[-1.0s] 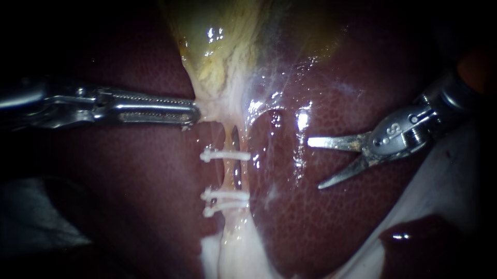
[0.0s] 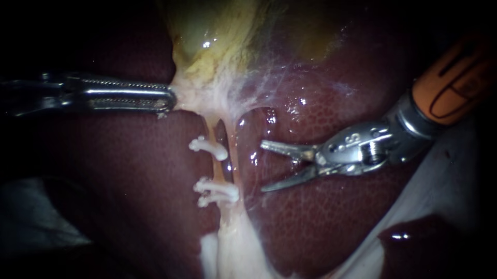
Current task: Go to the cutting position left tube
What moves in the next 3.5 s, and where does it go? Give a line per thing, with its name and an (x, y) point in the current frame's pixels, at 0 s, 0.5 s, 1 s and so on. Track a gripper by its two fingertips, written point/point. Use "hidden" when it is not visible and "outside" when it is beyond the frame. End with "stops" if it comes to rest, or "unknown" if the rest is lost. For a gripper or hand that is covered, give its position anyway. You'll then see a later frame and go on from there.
tube with white clips: (218, 167) (218, 167) (218, 167) (216, 168) (212, 168) (209, 169) stops
right gripper: (261, 144)/(261, 190) (234, 160)/(230, 202) (222, 159)/(218, 198) (205, 160)/(202, 196) (186, 162)/(183, 197) (169, 163)/(167, 197) (163, 163)/(160, 198) (162, 164)/(159, 199)

